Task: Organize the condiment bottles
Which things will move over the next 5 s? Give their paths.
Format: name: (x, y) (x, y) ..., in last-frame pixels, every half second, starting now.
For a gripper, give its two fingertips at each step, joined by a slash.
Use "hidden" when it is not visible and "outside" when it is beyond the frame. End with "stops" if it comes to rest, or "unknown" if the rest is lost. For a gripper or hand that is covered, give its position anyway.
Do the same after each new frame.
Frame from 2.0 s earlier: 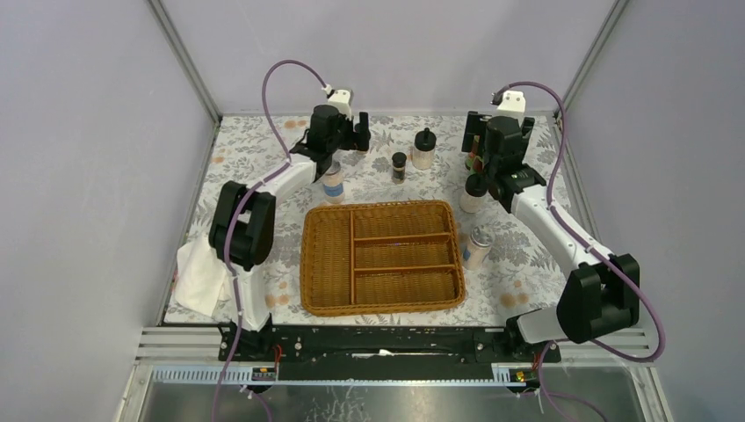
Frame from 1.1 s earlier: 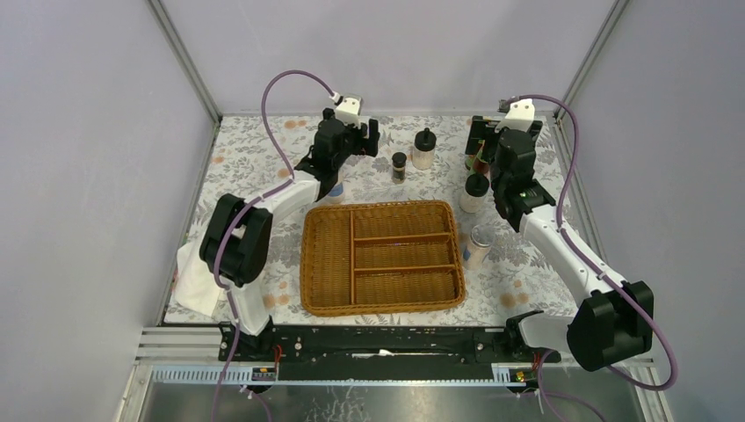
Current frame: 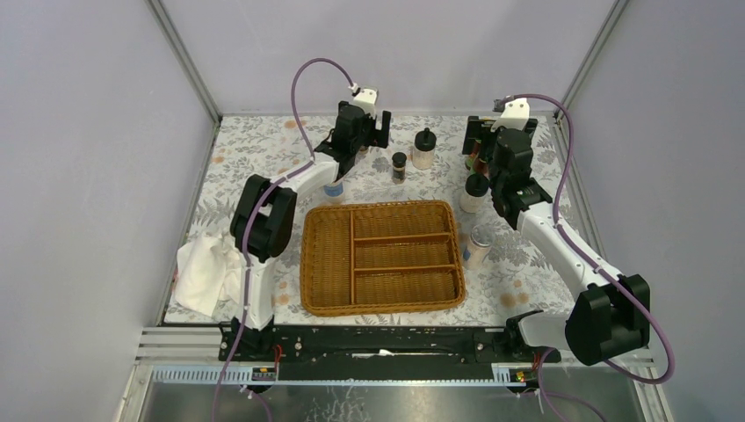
robot's left gripper: (355, 121)/(384, 127) (352, 122)/(379, 126) (344, 123)/(371, 122) (344, 129)/(369, 128) (345, 128)/(368, 127) (346, 130)/(366, 130) stops

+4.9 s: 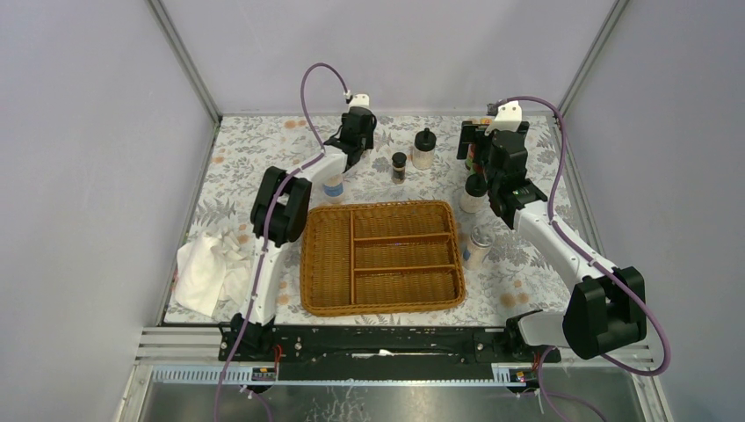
robot's left gripper: (350, 134)/(362, 134) (349, 124)/(362, 124) (352, 123)/(365, 123) (353, 130)/(367, 130) (358, 152)/(373, 153) (364, 177)/(378, 179) (366, 200)/(381, 201) (362, 212)/(376, 213) (365, 211)/(380, 212) (367, 215)/(381, 216) (369, 217)/(383, 218)

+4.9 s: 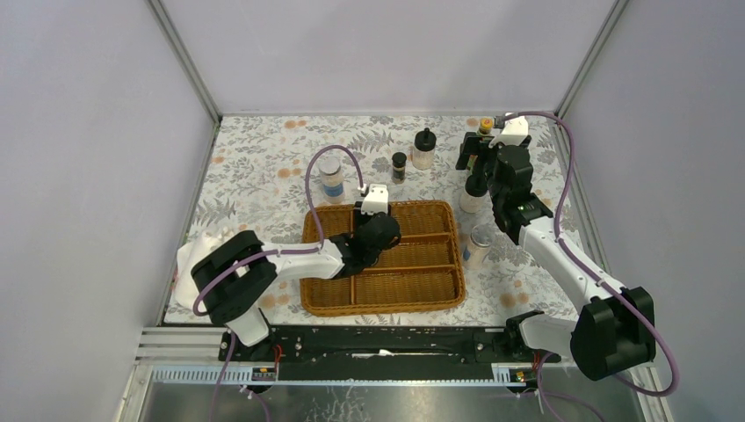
robot's left gripper: (369, 217)/(383, 218) (366, 217)/(386, 219) (361, 216)/(390, 218) (362, 186)/(397, 188) (337, 143)/(380, 148) (318, 132)/(362, 133) stops
robot's right gripper: (462, 145)/(497, 146) (460, 147)/(494, 147) (459, 147)/(494, 147) (435, 145)/(467, 140) (406, 161)/(435, 151) (395, 167)/(422, 156) (388, 163)/(414, 152) (383, 163)/(407, 151) (384, 162)/(403, 153) stops

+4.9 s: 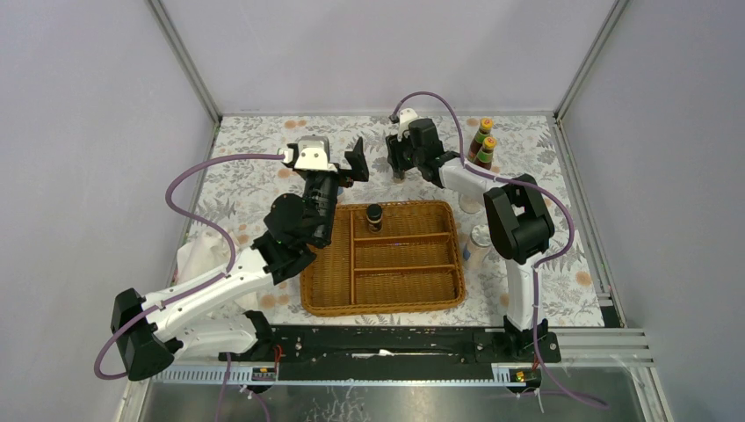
black-capped pepper jar: (398, 167) (399, 166) (403, 162) (414, 159) (427, 179) (435, 205) (429, 210) (424, 213) stops
robot's left gripper: (319, 136)/(362, 138) (319, 136)/(362, 138) (320, 137)/(363, 138) (320, 139)/(362, 140) (327, 143)/(368, 145) (333, 144)/(373, 146) (333, 144)/(374, 146) (333, 144)/(374, 146) stops
robot's right gripper: (389, 160)/(401, 155) (391, 159)/(403, 154) (394, 159)/(406, 153) (403, 146)/(417, 141) (424, 170)/(439, 166) (428, 195)/(443, 191) (421, 198)/(435, 195) (417, 203)/(430, 199) (415, 203)/(428, 199) (414, 202)/(427, 199) (407, 206)/(434, 198)

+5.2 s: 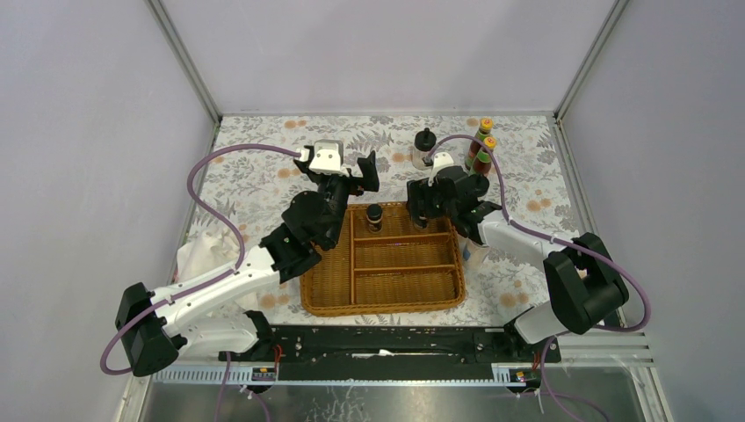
robot's left gripper: (334, 149)/(375, 152) (335, 149)/(375, 152) (334, 132)/(377, 134) (350, 93)/(390, 97) (349, 88)/(384, 91) (353, 91)/(385, 93) stops
robot's right gripper: (407, 206)/(434, 198) (400, 182)/(430, 173) (404, 115)/(439, 107) (453, 81)/(487, 81) (484, 87)/(514, 90) (478, 104)/(503, 108) (479, 118)/(503, 122) (479, 121)/(501, 125) (478, 123)/(499, 126) (477, 123)/(496, 127) (476, 127)/(493, 130)

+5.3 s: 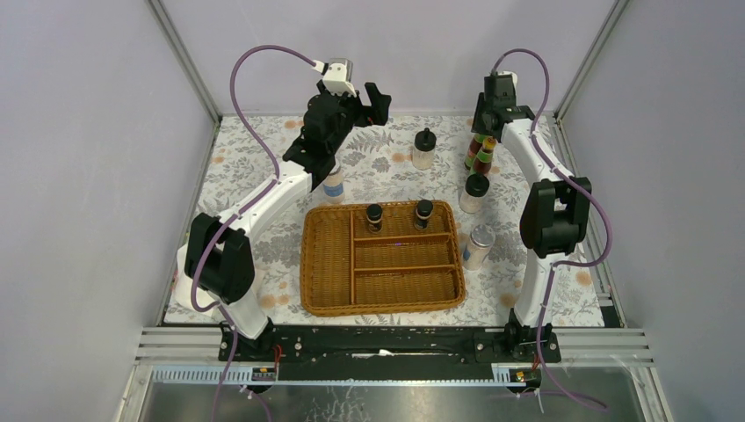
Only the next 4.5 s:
yellow-capped red sauce bottle: (476, 145) (476, 145) (476, 144) (473, 139) (461, 134) (449, 130) (452, 124) (444, 128) (421, 146) (399, 160)
robot's left gripper: (354, 93)/(386, 94) (355, 93)/(387, 94) (354, 93)/(386, 94) (345, 92)/(379, 93) (327, 75)/(364, 75) (313, 64)/(351, 64) (314, 65)/(352, 65) (306, 61)/(346, 61) (286, 54)/(328, 55) (285, 55)/(327, 55)
robot's right gripper: (478, 128)/(490, 129) (478, 128)/(490, 129) (479, 127)/(490, 129) (475, 123)/(487, 124) (459, 114)/(471, 114) (444, 111)/(457, 109) (453, 103)/(466, 102) (442, 110)/(456, 107) (415, 133)/(429, 129) (391, 147)/(404, 141)

